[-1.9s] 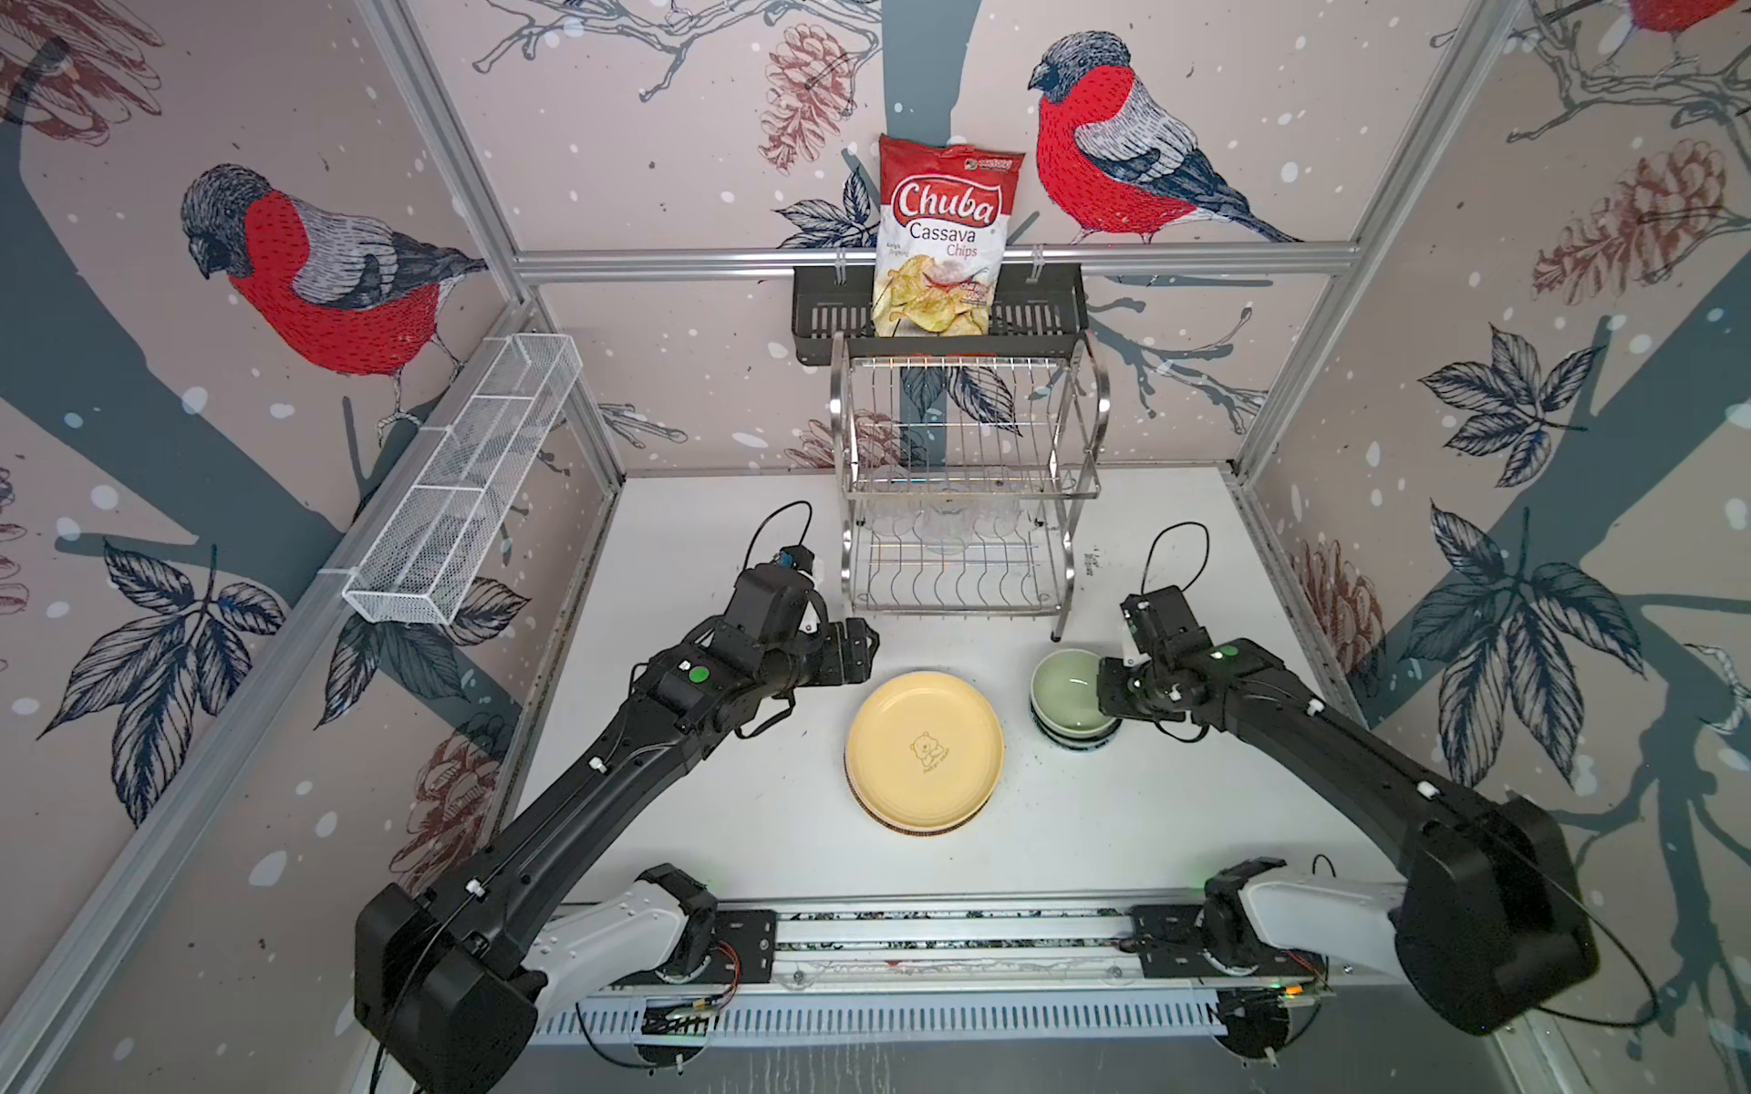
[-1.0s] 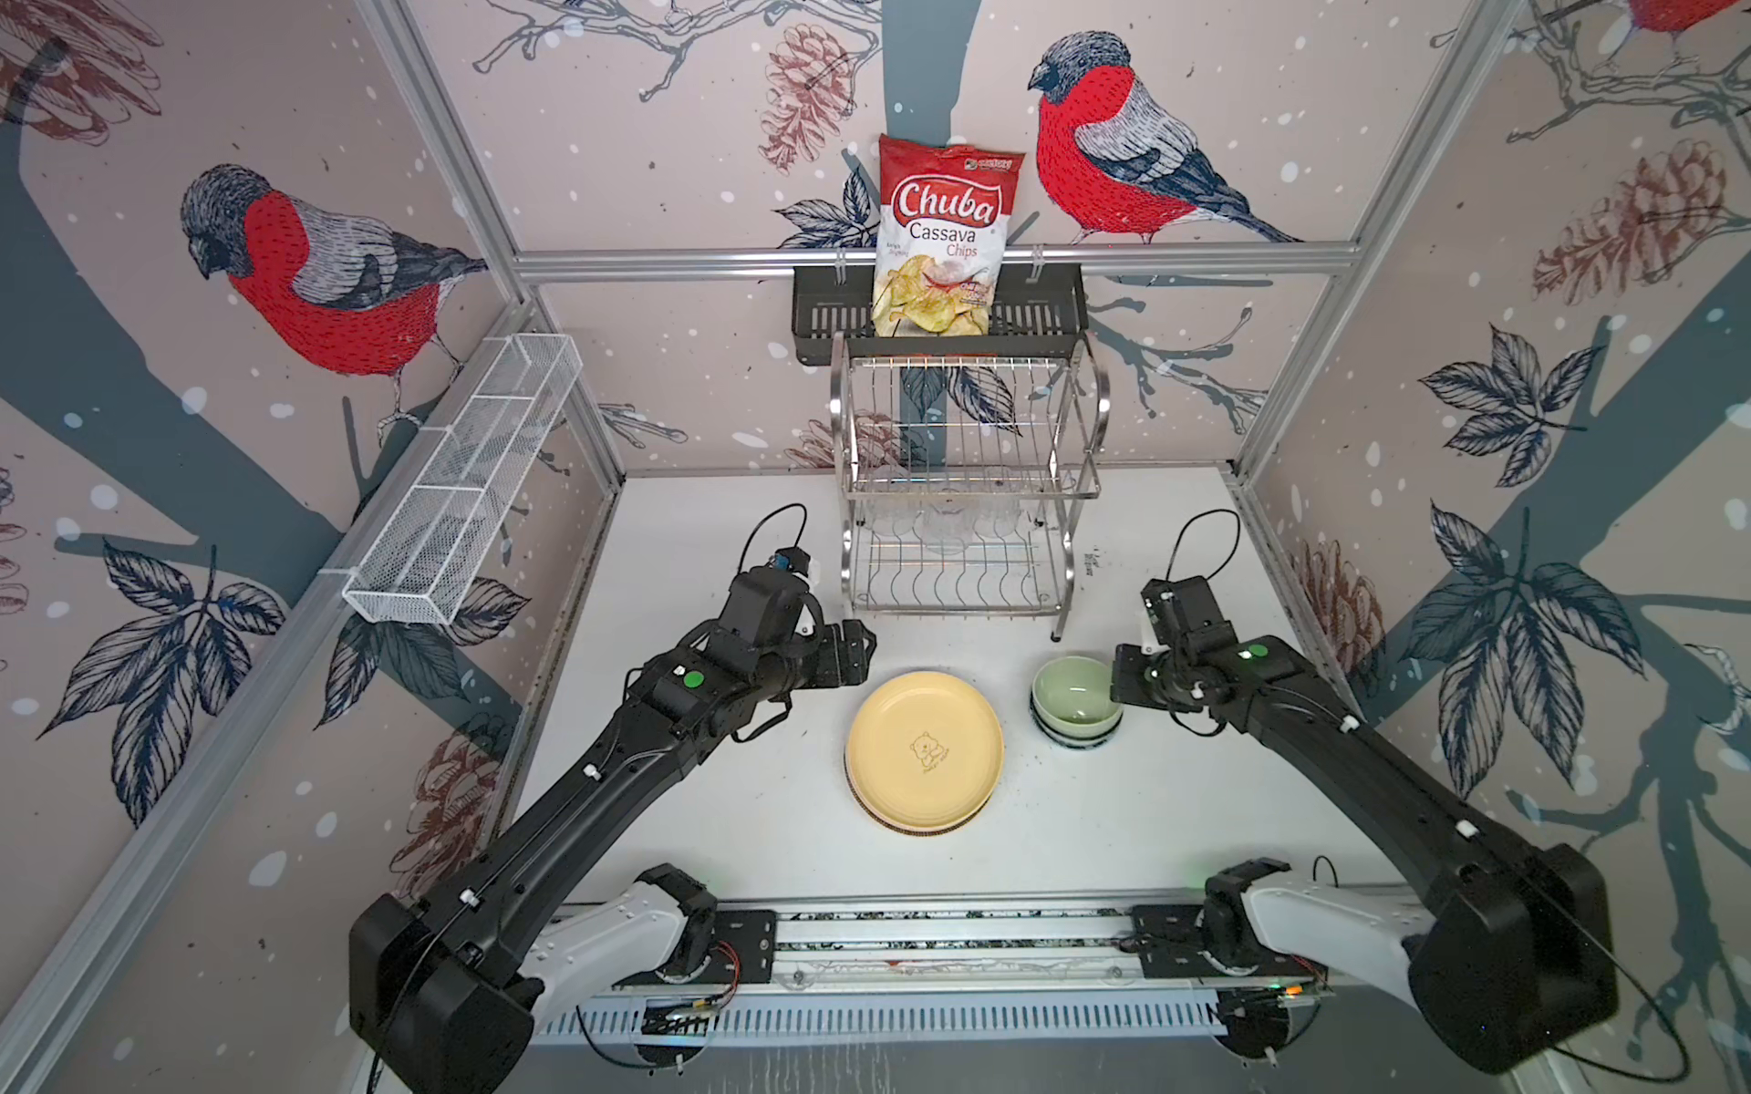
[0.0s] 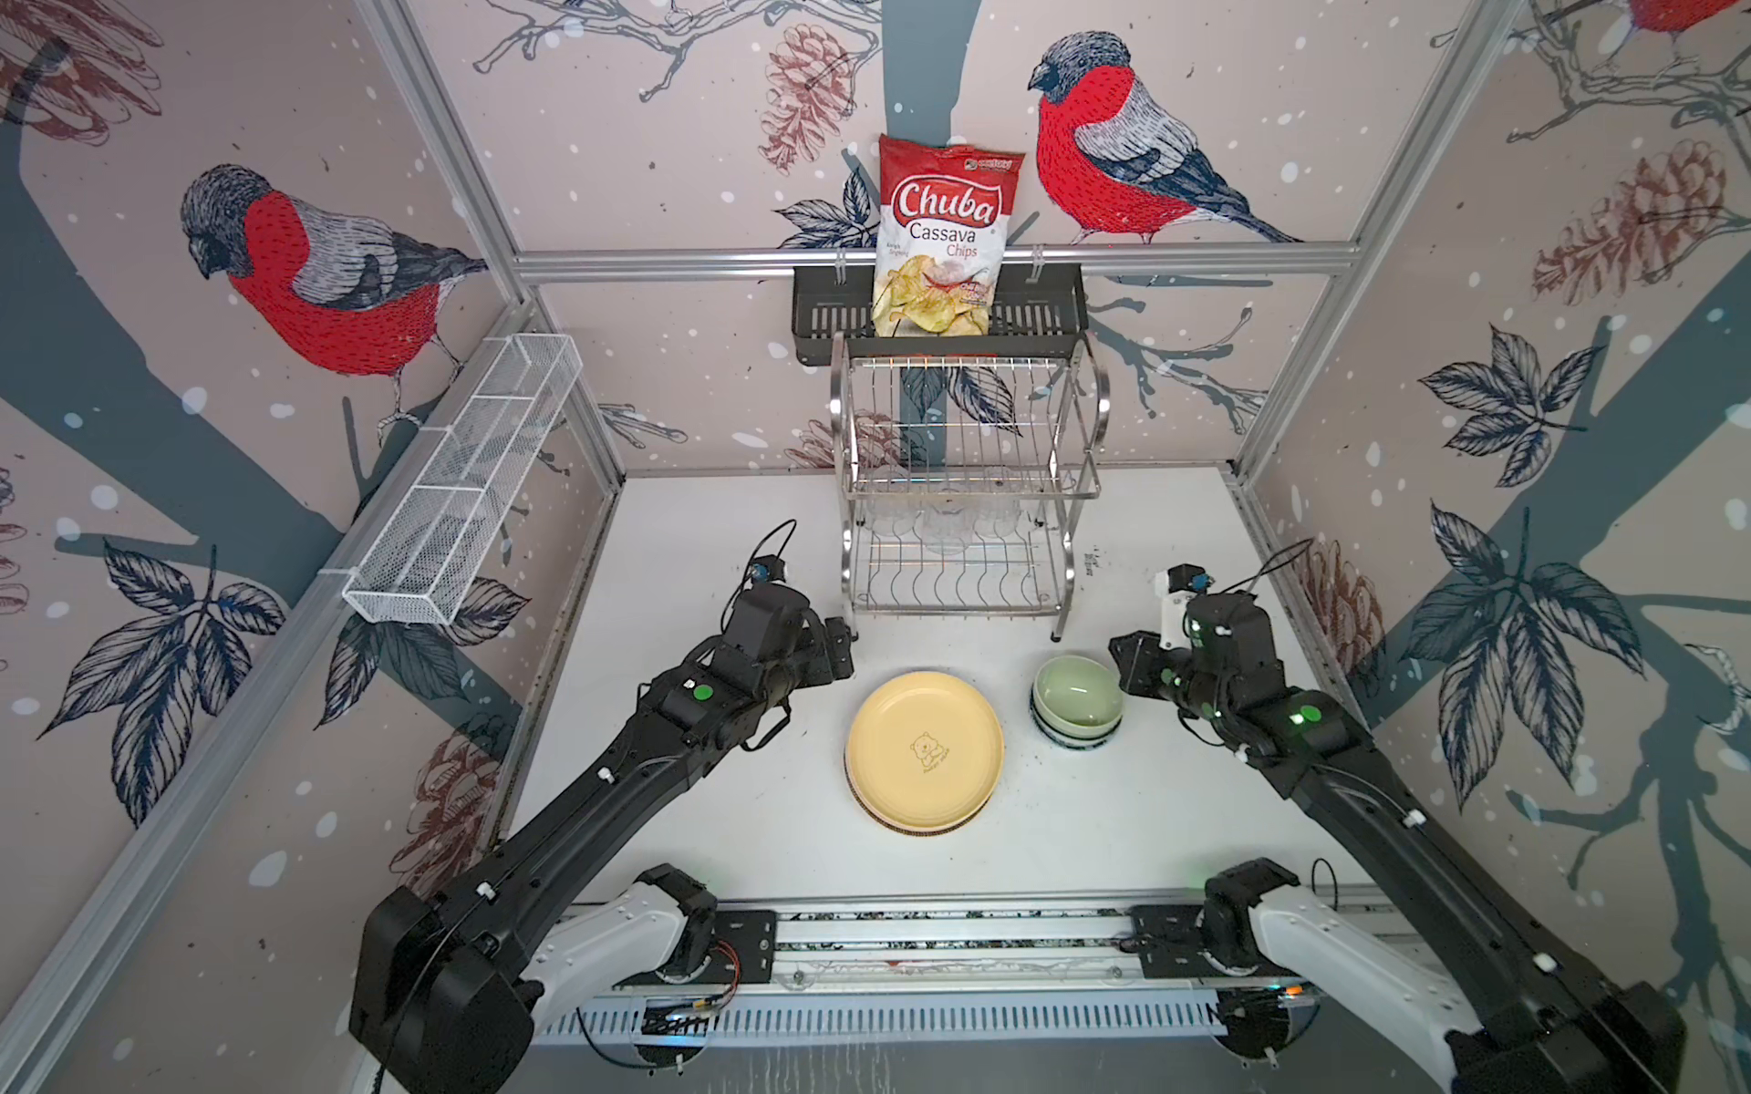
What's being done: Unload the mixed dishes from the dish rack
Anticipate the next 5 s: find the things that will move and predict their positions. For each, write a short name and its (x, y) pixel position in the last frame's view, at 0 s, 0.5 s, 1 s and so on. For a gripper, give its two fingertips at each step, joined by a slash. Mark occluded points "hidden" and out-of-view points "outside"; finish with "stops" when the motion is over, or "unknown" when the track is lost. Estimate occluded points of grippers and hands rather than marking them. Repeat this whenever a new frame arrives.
robot's left gripper: (786, 641)/(847, 632) (795, 609)/(853, 598) (780, 620)/(837, 605) (827, 590)/(868, 580) (858, 571)/(865, 570) stops
robot's right gripper: (1108, 644)/(1119, 646) (1048, 625)/(1072, 622) (988, 614)/(1024, 606) (961, 579)/(993, 573) (951, 552)/(989, 547) (938, 525)/(978, 518) (918, 503)/(967, 494) (913, 496)/(967, 486) (921, 494)/(963, 486) (925, 513)/(967, 505) (920, 530)/(962, 528)

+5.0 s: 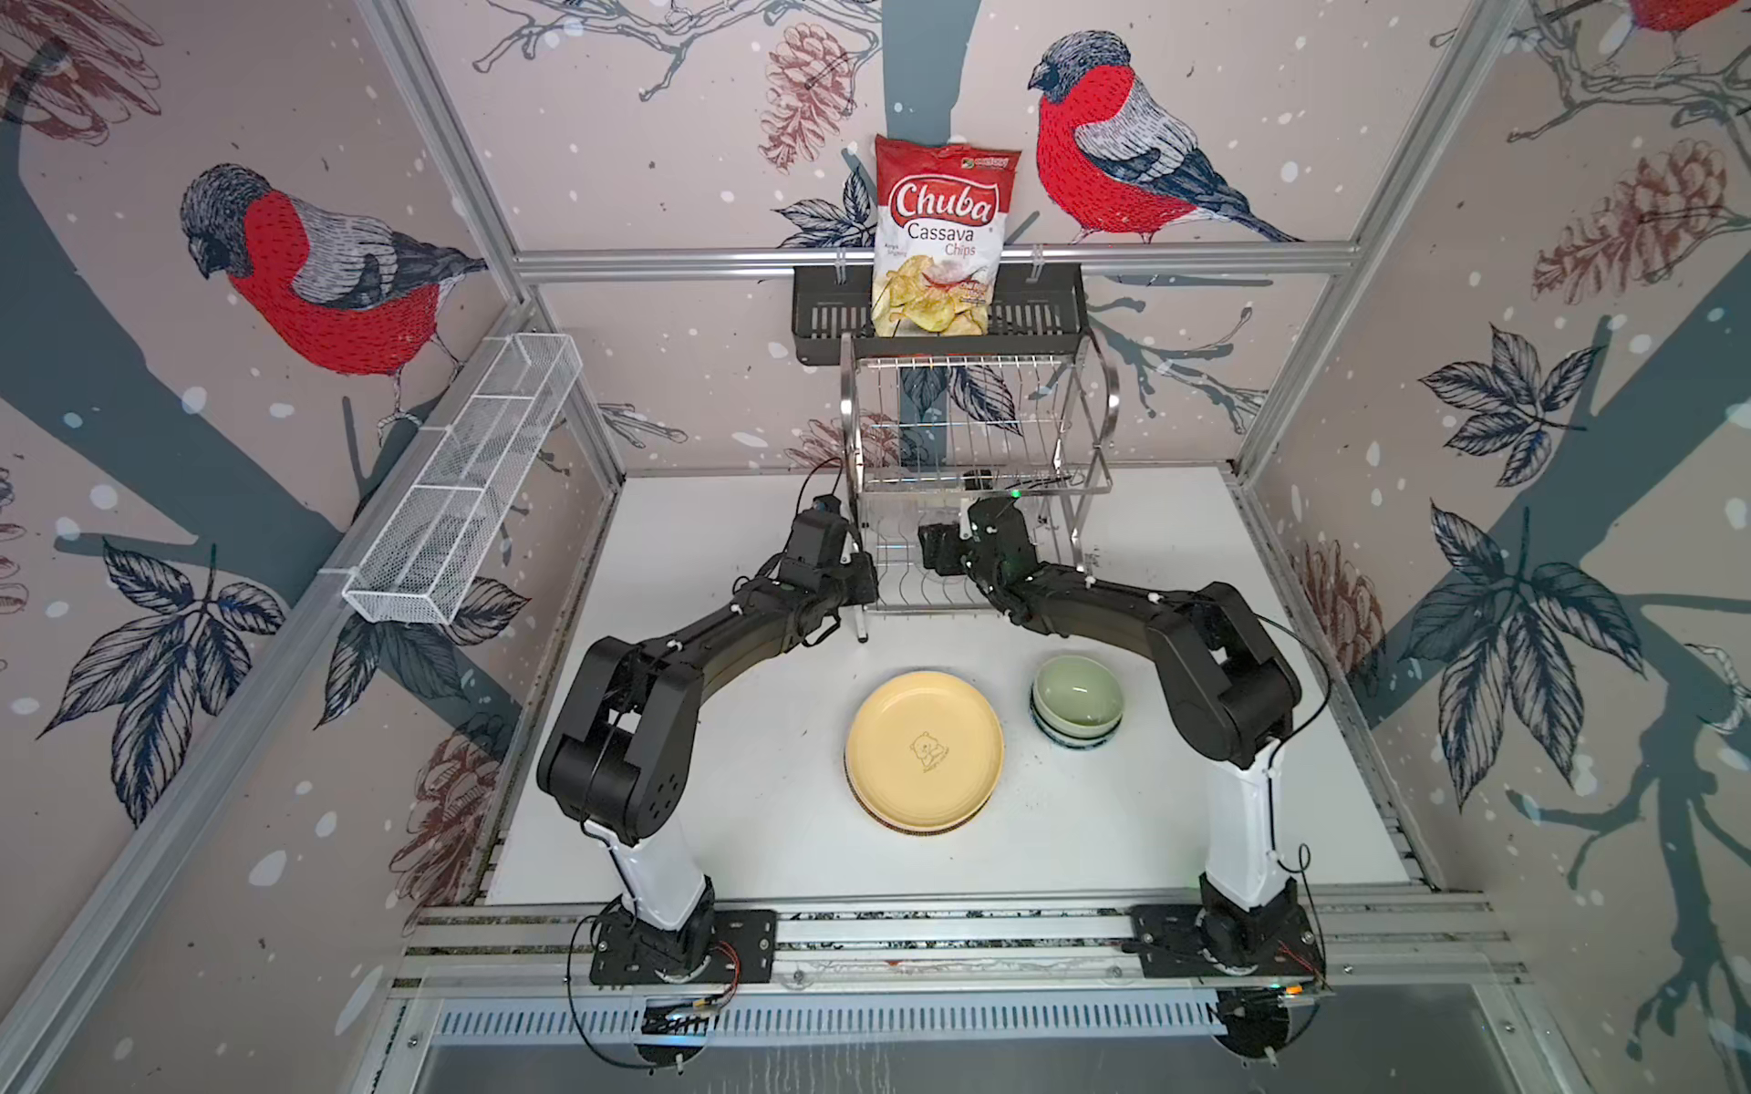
clear drinking glass: (936, 555) (941, 570) (946, 585) (957, 599) (975, 613) (995, 628) (996, 632) (982, 628) (969, 618) (948, 592) (958, 592)
robot's left gripper: (862, 572)/(871, 571) (844, 588)/(869, 582) (822, 604)/(859, 595) (841, 605)/(893, 599) (928, 634)/(982, 637) (966, 642)/(1004, 646) (990, 642)/(1017, 646) (1003, 636)/(1006, 636) (987, 640)/(990, 641) (973, 613)/(976, 614) (982, 626)/(985, 628)
robot's right gripper: (920, 530)/(962, 528) (926, 529)/(961, 539) (925, 537)/(954, 552) (949, 561)/(970, 582) (972, 573)/(983, 598) (1014, 585)/(1019, 606) (998, 600)/(1004, 621) (990, 574)/(989, 597) (981, 579)/(981, 600) (979, 582)/(984, 602) (991, 569)/(993, 587)

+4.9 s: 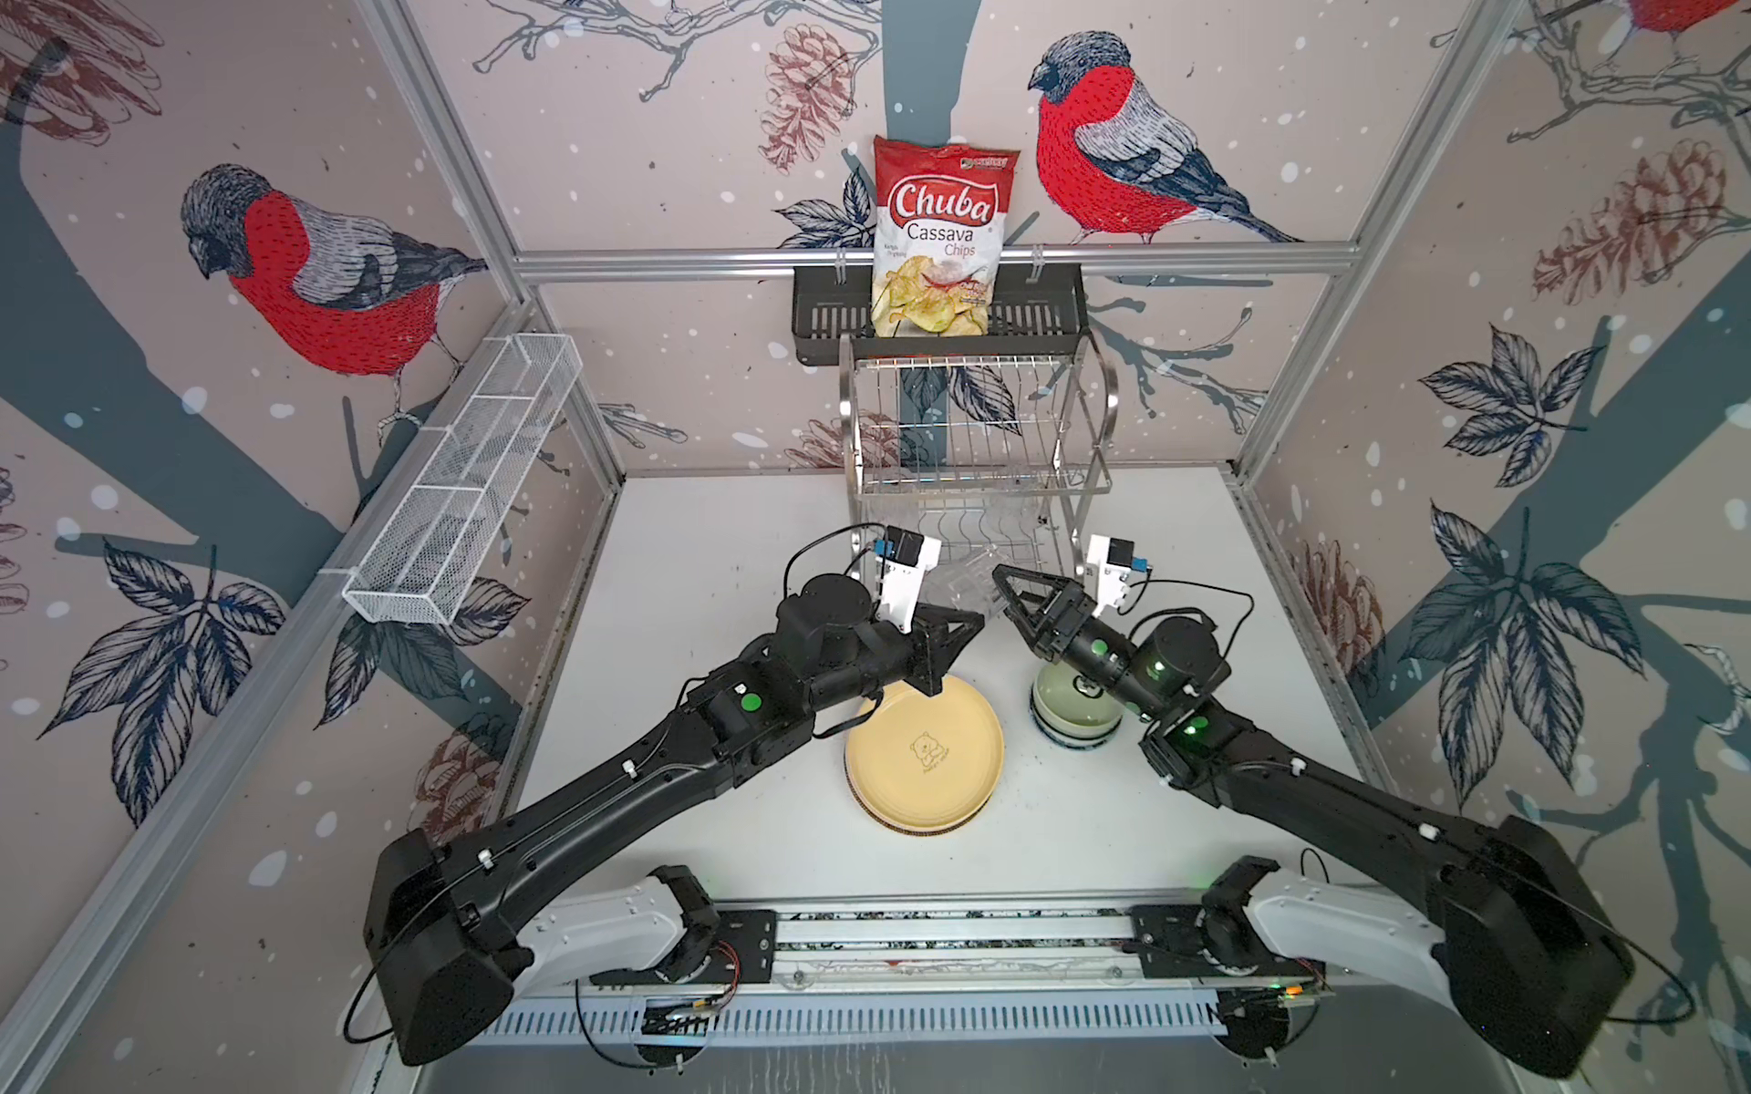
clear drinking glass: (955, 588) (969, 608) (978, 624) (973, 625) (968, 626) hidden hidden (796, 747) (793, 763) stops
robot's left gripper: (980, 619)/(983, 620) (990, 640)/(992, 642) (988, 653)/(990, 655) (979, 641)/(996, 652) (980, 638)/(985, 641) (919, 621)/(926, 624) (829, 684)/(836, 686) (806, 743)/(813, 745) (819, 770)/(826, 771) (820, 783)/(834, 786) (818, 756)/(850, 762)
robot's right gripper: (996, 571)/(999, 590) (973, 587)/(974, 602) (982, 583)/(982, 596) (966, 604)/(965, 612) (971, 607)/(963, 619) (994, 608)/(1002, 620) (986, 624)/(1006, 642) (985, 628)/(1008, 648) stops

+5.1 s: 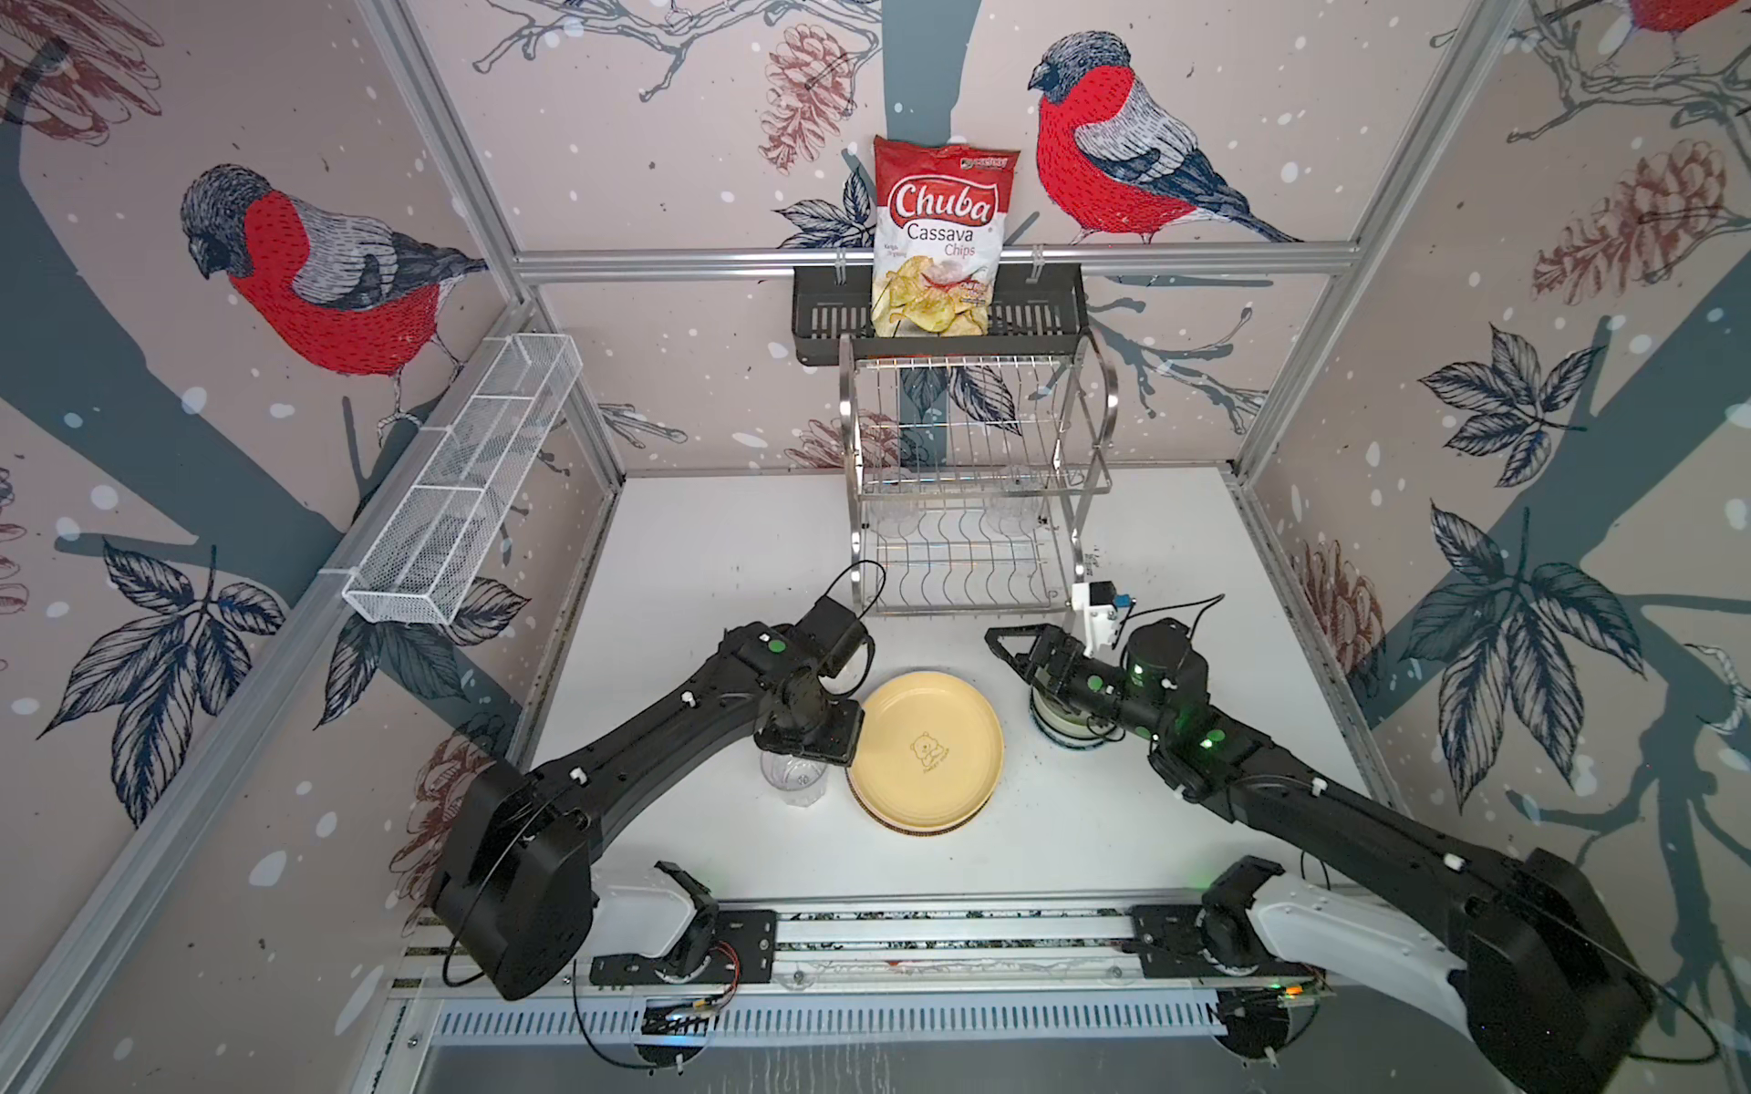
robot's left gripper: (812, 747)/(853, 755) (803, 703)/(849, 709) (796, 632)/(857, 629) (804, 609)/(863, 599) (839, 590)/(874, 585) (855, 582)/(866, 580) stops
robot's right gripper: (988, 635)/(1014, 658) (975, 616)/(1012, 633) (949, 623)/(1002, 625) (930, 618)/(993, 605) (911, 579)/(972, 565) (896, 553)/(954, 539) (890, 525)/(947, 512) (867, 502)/(923, 483) (866, 485)/(915, 469) (879, 499)/(918, 487) (892, 521)/(931, 513)

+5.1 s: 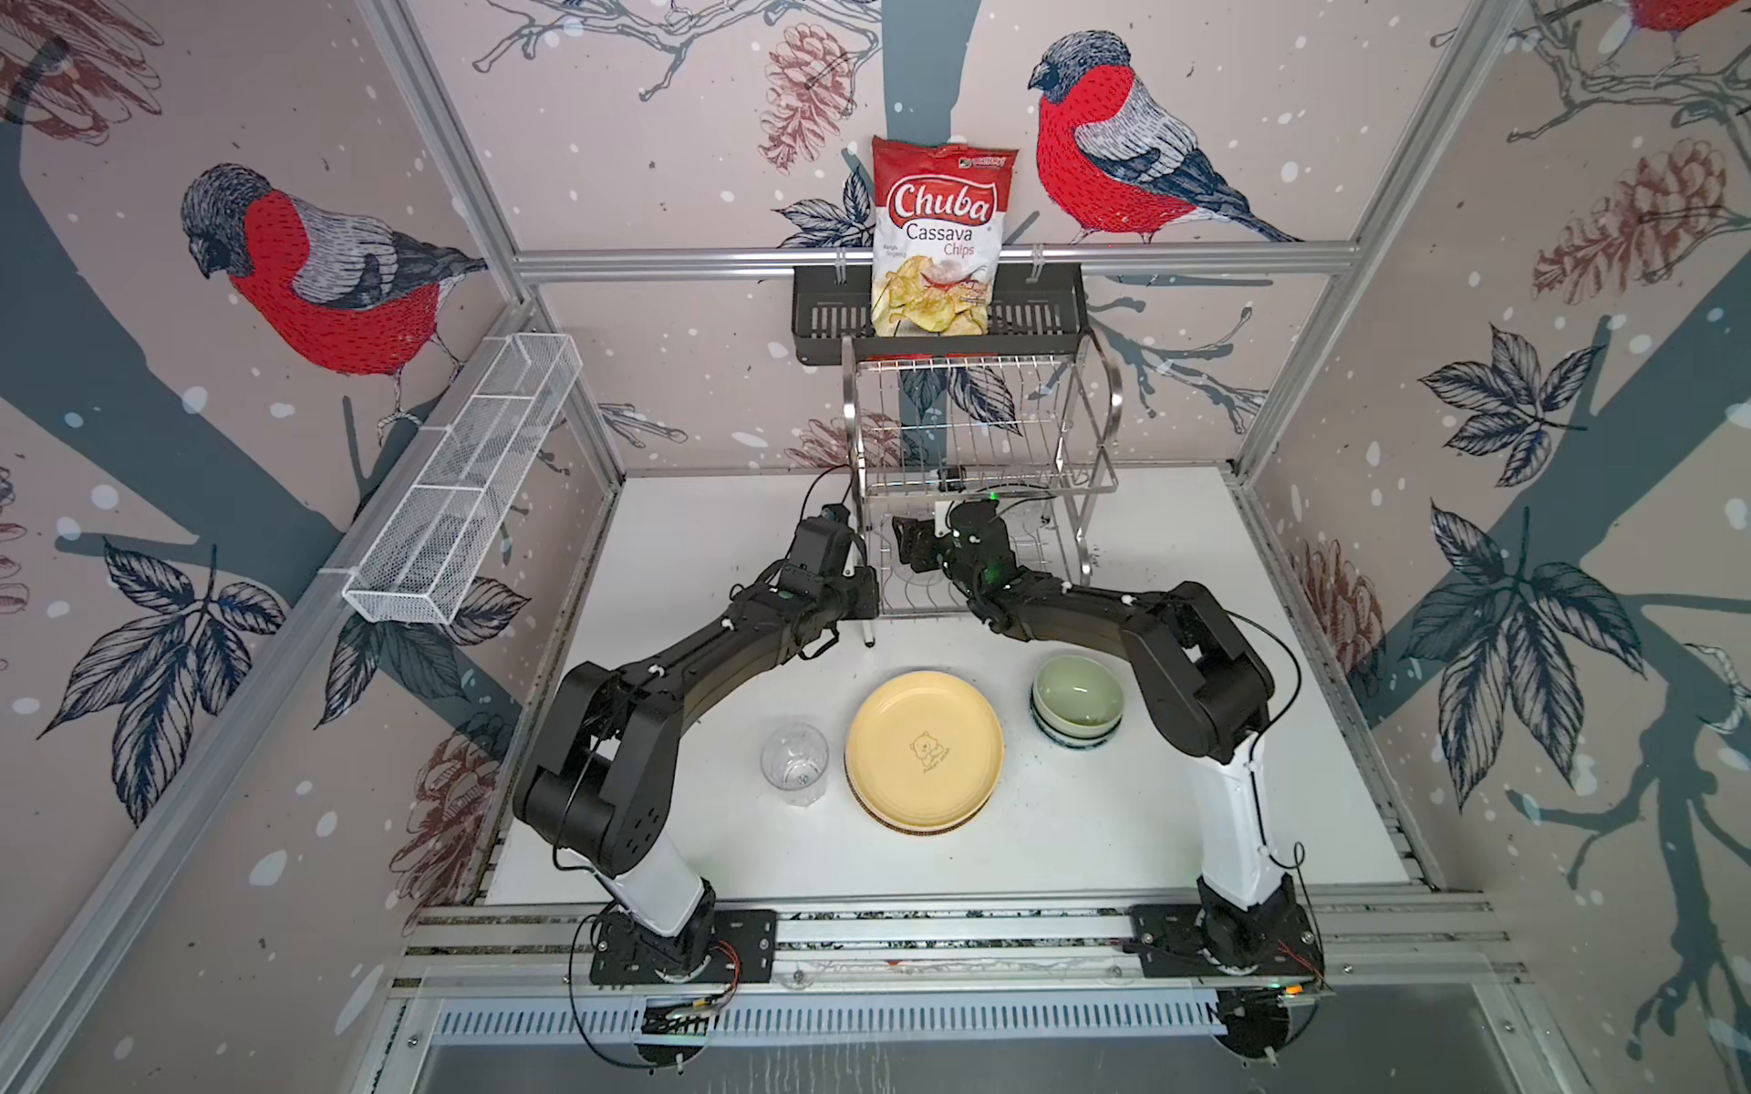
clear drinking glass: (911, 552) (918, 566) (926, 580) (933, 598) (947, 624) (972, 659) (997, 691) (1003, 687) (1004, 673) (1012, 656) (1004, 638)
robot's left gripper: (864, 586)/(873, 586) (862, 588)/(870, 587) (857, 590)/(871, 589) (847, 596)/(872, 593) (818, 596)/(859, 591) (828, 630)/(886, 631) (904, 674)/(966, 696) (967, 695)/(1023, 727) (1014, 695)/(1052, 718) (1028, 681)/(1040, 688) (1023, 657)/(1027, 660)
robot's right gripper: (893, 521)/(931, 515) (904, 527)/(937, 530) (906, 530)/(930, 539) (914, 548)/(932, 560) (932, 566)/(949, 575) (976, 611)/(995, 622) (1009, 646)/(1026, 663) (1017, 643)/(1031, 665) (1016, 627)/(1023, 650) (1026, 623)/(1026, 645) (1011, 618)/(1012, 649)

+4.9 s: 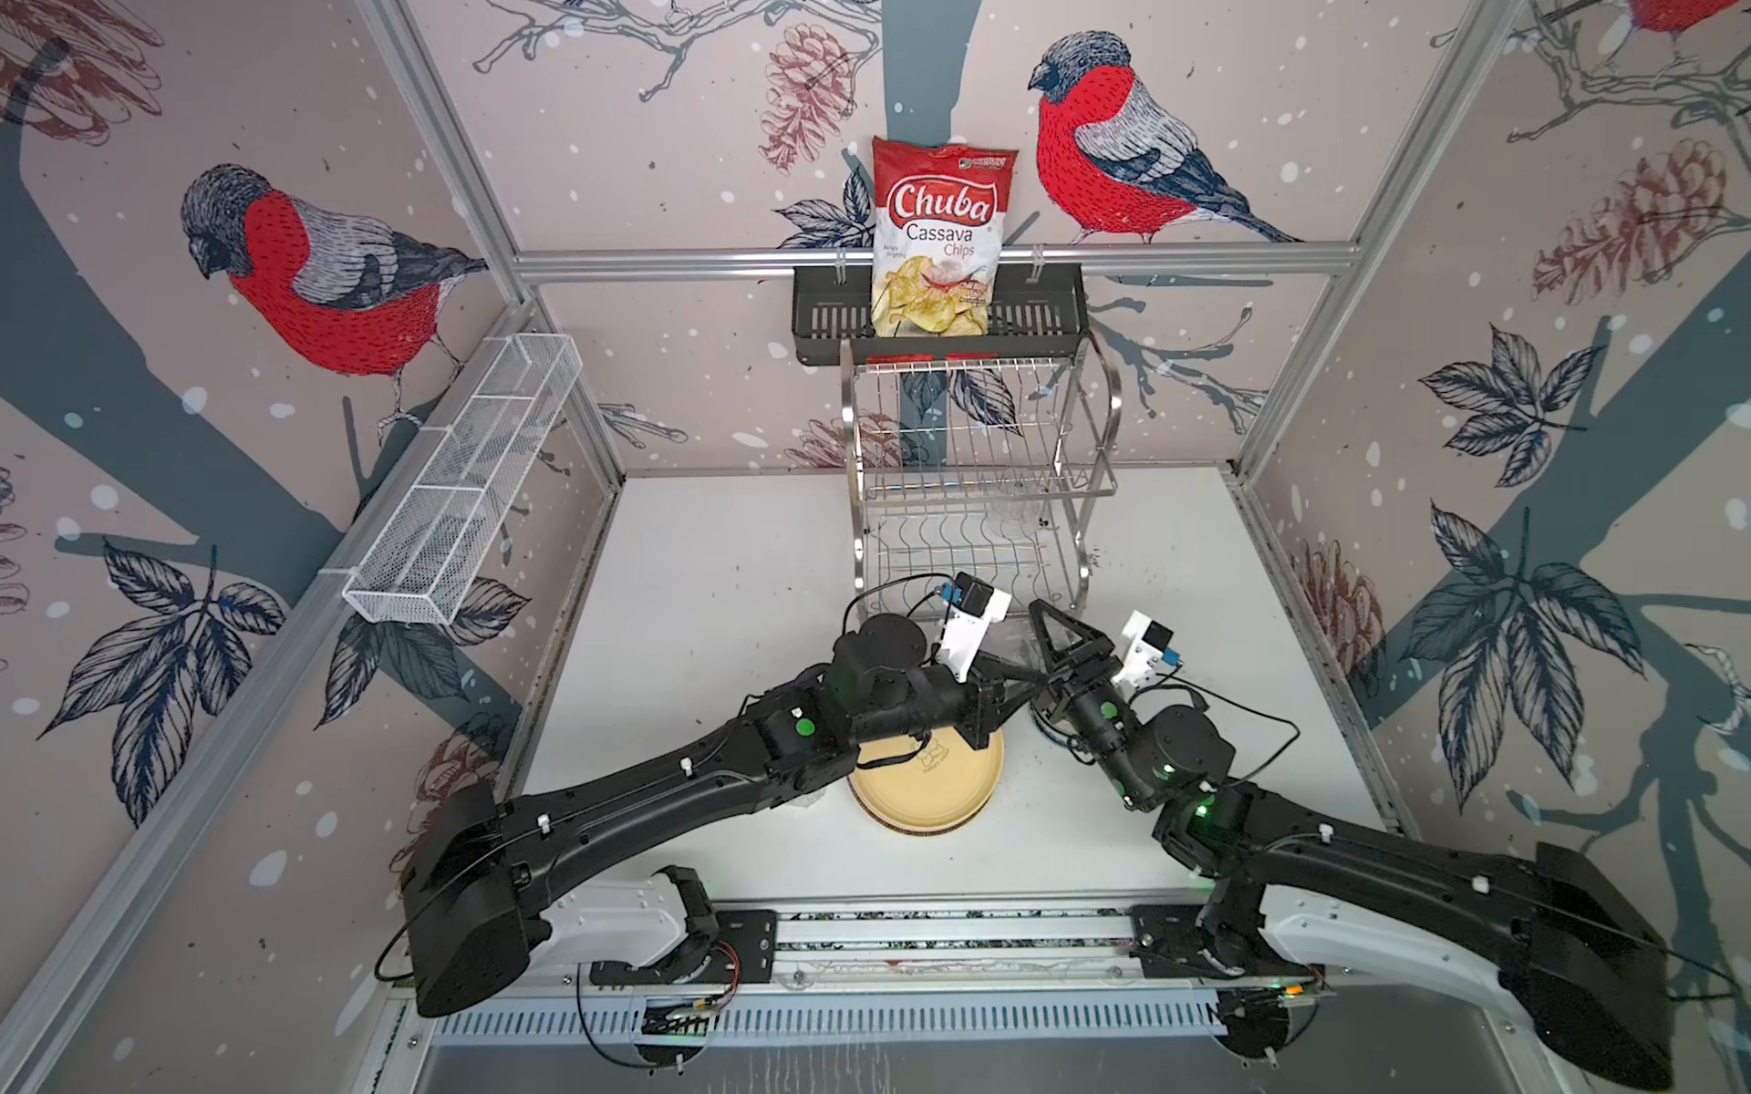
clear drinking glass: (1010, 643) (990, 625) (1002, 634) (1016, 644) (1018, 648) (1018, 648) (1020, 644) (1020, 636) (1014, 619) (988, 640) (936, 654)
robot's left gripper: (1038, 672)/(1043, 675) (1005, 649)/(1009, 652) (1019, 666)/(1022, 669) (1031, 676)/(1034, 680) (1032, 673)/(1037, 680) (1019, 655)/(1040, 684) (1001, 645)/(1028, 678) (1026, 662)/(1027, 663) (1027, 645)/(1029, 648) (996, 652)/(999, 654) (913, 658)/(916, 659)

